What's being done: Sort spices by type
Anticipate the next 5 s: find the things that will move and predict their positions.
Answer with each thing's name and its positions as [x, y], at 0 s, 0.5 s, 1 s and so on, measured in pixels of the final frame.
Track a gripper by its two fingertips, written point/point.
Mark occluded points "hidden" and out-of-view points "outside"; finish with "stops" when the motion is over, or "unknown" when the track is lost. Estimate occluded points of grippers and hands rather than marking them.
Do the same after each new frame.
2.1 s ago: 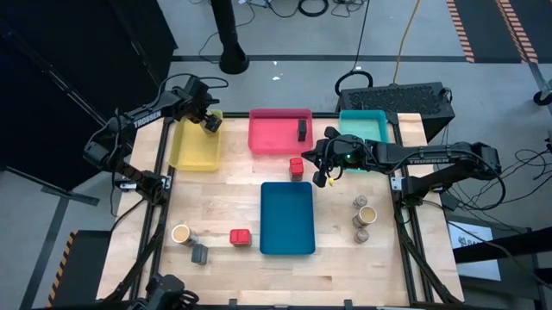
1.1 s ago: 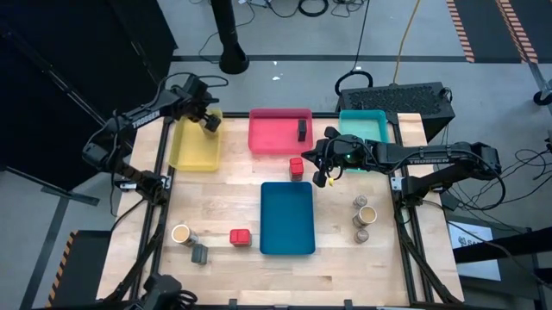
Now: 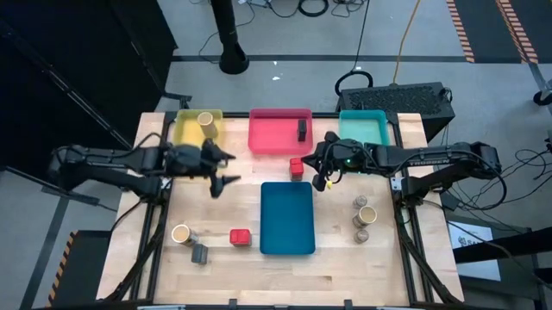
red-lidded spice tin: [296, 170] [296, 170] [296, 170] [296, 170] [296, 170] [296, 170] [297, 170] [301, 162] [326, 138] [352, 119] [357, 124]
robot's left gripper: [236, 159]/[241, 178] [234, 155]/[241, 175] [218, 137]/[231, 155] [201, 133]/[215, 149] stops
robot's right gripper: [301, 160]/[301, 160] [313, 152]/[313, 152] [304, 157]/[304, 157] [301, 154]/[307, 151] [290, 167]/[304, 161] [289, 169]/[303, 163] [292, 169]/[301, 165] [294, 160]/[303, 156] [328, 129]/[338, 125] [352, 118]/[362, 115] [353, 122]/[363, 120]

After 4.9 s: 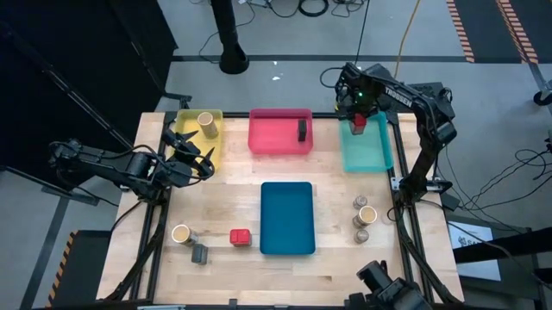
robot's left gripper: [199, 132]/[214, 147] [199, 132]/[214, 147] [199, 132]/[214, 147] [199, 132]/[214, 147] [199, 132]/[214, 147] [199, 132]/[214, 147] [200, 131]/[215, 147] [202, 133]/[217, 149] [202, 132]/[217, 149] [207, 127]/[222, 145] [211, 138]/[222, 158]
robot's right gripper: [353, 122]/[363, 119] [351, 126]/[361, 123] [349, 126]/[359, 123] [349, 126]/[360, 124] [349, 126]/[360, 124] [350, 117]/[361, 115] [337, 114]/[349, 111] [316, 169]/[325, 162] [331, 229]/[343, 226] [368, 244]/[384, 242] [370, 248]/[385, 246]

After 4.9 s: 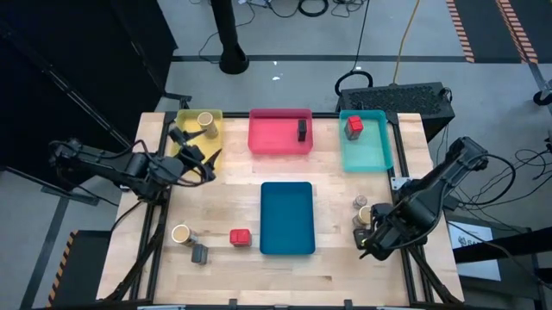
robot's left gripper: [209, 131]/[222, 150] [213, 144]/[221, 166] stops
robot's right gripper: [371, 247]/[387, 245] [363, 250]/[378, 247] [359, 247]/[373, 244] [360, 242]/[374, 238] [355, 235]/[368, 232] [353, 237]/[366, 234] [354, 238]/[364, 235] [355, 241]/[364, 239] [330, 220]/[337, 217] [309, 198]/[316, 193] [301, 195]/[306, 188]

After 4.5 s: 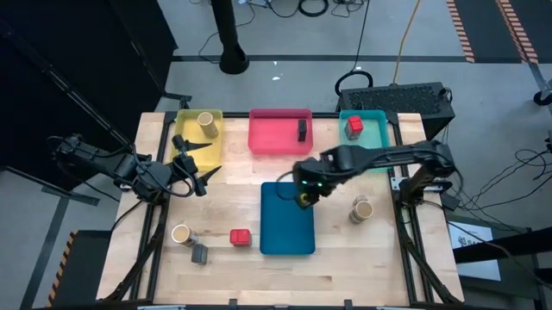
robot's right gripper: [309, 198]/[316, 193] [301, 195]/[306, 188] [298, 199]/[302, 192] [293, 200]/[297, 193] [292, 204]/[297, 195] [292, 200]/[299, 188] [293, 226]/[293, 223] [293, 218]/[293, 218] [295, 203]/[295, 203] [280, 201]/[280, 201] [269, 201]/[269, 201]

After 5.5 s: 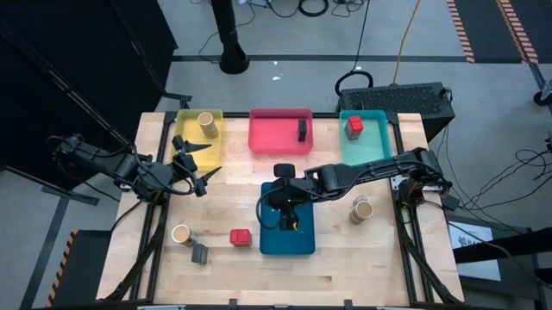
robot's left gripper: [212, 145]/[221, 167] [212, 145]/[221, 167] [212, 145]/[221, 167] [215, 149]/[223, 171] [234, 173]/[238, 195] [234, 165]/[239, 183] [233, 160]/[241, 177] [230, 156]/[241, 173] [230, 156]/[241, 173] stops
robot's right gripper: [269, 201]/[269, 201] [274, 191]/[274, 191] [297, 182]/[297, 182] [293, 180]/[293, 180] [298, 175]/[298, 175] [316, 161]/[316, 161] [320, 156]/[320, 156] [344, 182]/[344, 182] [375, 212]/[376, 211] [364, 211]/[375, 202] [361, 215]/[372, 204]

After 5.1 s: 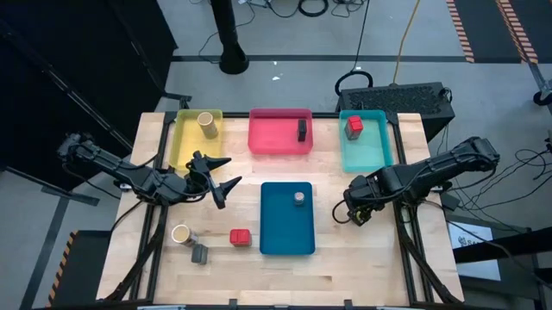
tan-lidded spice canister: hidden [361, 212] [361, 212] [361, 212] hidden hidden hidden [281, 181] [277, 181] [273, 182] [273, 183]
robot's left gripper: [232, 159]/[242, 177] [232, 159]/[242, 177] [232, 159]/[242, 177] [232, 159]/[242, 178] [231, 160]/[241, 178] [231, 160]/[241, 178] [237, 169]/[243, 189] [245, 177]/[248, 200] [258, 177]/[262, 200] [269, 172]/[273, 194] [270, 174]/[273, 192]
robot's right gripper: [361, 214]/[373, 203] [365, 209]/[376, 199] [358, 208]/[369, 197] [356, 209]/[371, 196] [357, 213]/[373, 199] [356, 214]/[370, 204] [353, 201]/[365, 194] [299, 183]/[307, 169] [278, 188]/[284, 173] stops

